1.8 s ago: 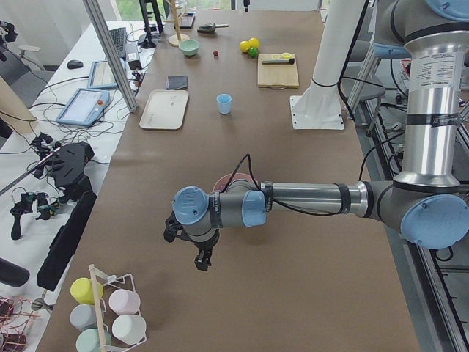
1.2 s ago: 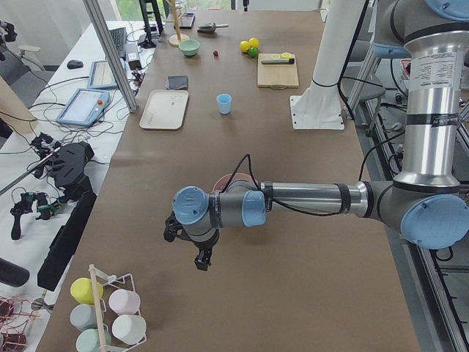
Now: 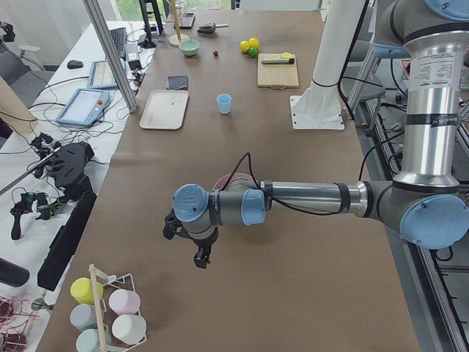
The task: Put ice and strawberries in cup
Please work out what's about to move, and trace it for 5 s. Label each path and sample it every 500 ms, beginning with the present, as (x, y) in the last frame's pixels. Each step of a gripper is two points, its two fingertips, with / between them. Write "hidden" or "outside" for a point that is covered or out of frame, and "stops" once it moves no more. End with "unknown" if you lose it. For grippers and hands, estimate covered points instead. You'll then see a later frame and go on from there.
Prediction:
robot's left gripper: (206, 261)/(215, 235) (204, 258)/(213, 232) (185, 236)/(197, 212) (178, 210)/(193, 189) (198, 201)/(205, 180) (216, 203)/(221, 184) (224, 201)/(230, 183) (230, 199)/(236, 184) (233, 202)/(239, 188) stops

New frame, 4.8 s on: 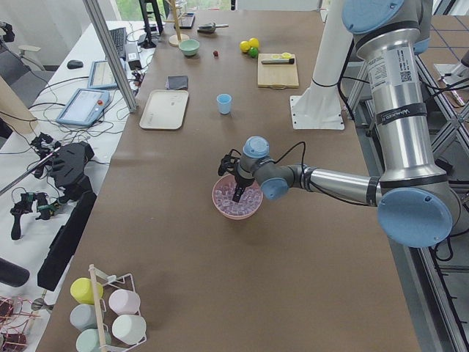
clear ice cube: (236, 201) (236, 199) (234, 196) (226, 185) (218, 174) (210, 164) hidden hidden hidden hidden hidden
robot's left gripper: (235, 201)/(240, 188) (235, 200)/(240, 189) (234, 197)/(238, 189) (234, 196)/(238, 188) (227, 187)/(232, 179) (211, 160)/(215, 151) (214, 125)/(216, 117) (218, 107)/(221, 99) (221, 100)/(223, 92) stops

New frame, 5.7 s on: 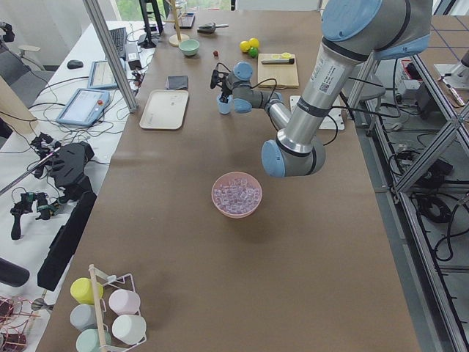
robot's left gripper: (221, 101)/(222, 93) (221, 102)/(224, 87) (220, 107)/(222, 91) (218, 123)/(222, 108) (214, 151)/(221, 136) (213, 184)/(221, 167) (221, 202)/(229, 185) (226, 201)/(233, 186) (231, 199)/(237, 186) (234, 199)/(241, 186) (237, 202)/(244, 190)

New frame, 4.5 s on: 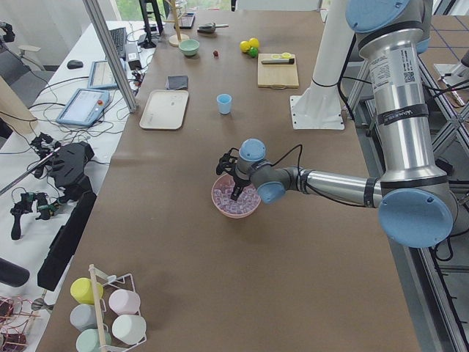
robot's left gripper: (234, 199)/(241, 186) (237, 202)/(244, 190) (240, 201)/(246, 190) (241, 200)/(245, 192) (243, 197)/(245, 192) (237, 186)/(240, 181) (220, 156)/(222, 150) (221, 122)/(222, 117) (224, 104)/(224, 99) (224, 98)/(225, 93) (224, 97)/(225, 92)

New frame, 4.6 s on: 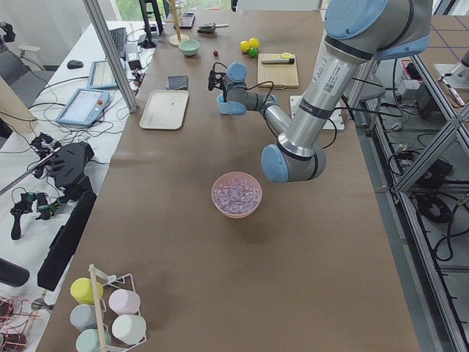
robot's left gripper: (225, 98)/(225, 93) (224, 97)/(224, 92) (225, 96)/(225, 91) (221, 97)/(222, 93) (220, 99)/(221, 94) (220, 102)/(223, 86) (210, 115)/(213, 98) (193, 162)/(202, 144) (181, 203)/(194, 183) (186, 217)/(199, 195) (190, 223)/(204, 202)
robot's right gripper: (234, 14)/(235, 8) (234, 14)/(235, 9) (234, 15)/(235, 9) (234, 15)/(235, 9) (234, 15)/(235, 10) (234, 16)/(235, 10) (231, 18)/(232, 12) (224, 26)/(226, 20) (219, 40)/(222, 33) (215, 51)/(217, 44) (214, 54)/(216, 47)

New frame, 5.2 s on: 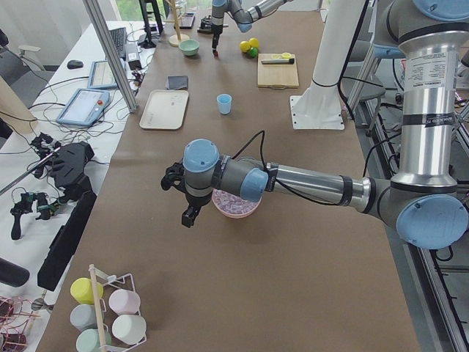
red strawberry: (215, 54) (215, 54) (215, 54) (213, 58) (210, 62) (208, 67) (212, 80) hidden hidden hidden hidden
robot's left gripper: (191, 224)/(204, 203) (191, 224)/(204, 202) (191, 224)/(204, 203) (191, 225)/(205, 203) (193, 226)/(206, 204) (193, 225)/(206, 203) (192, 224)/(206, 203) (193, 225)/(207, 205) (194, 227)/(208, 206) (196, 230)/(210, 209) (201, 239)/(213, 217)
robot's right gripper: (214, 55)/(216, 48) (216, 58)/(218, 51) (216, 58)/(218, 52) (215, 57)/(216, 55) (209, 58)/(210, 56) (209, 72)/(209, 70) (215, 88)/(216, 86) (223, 97)/(223, 95) (226, 100)/(227, 98) (226, 100)/(228, 93) (224, 85)/(228, 77)

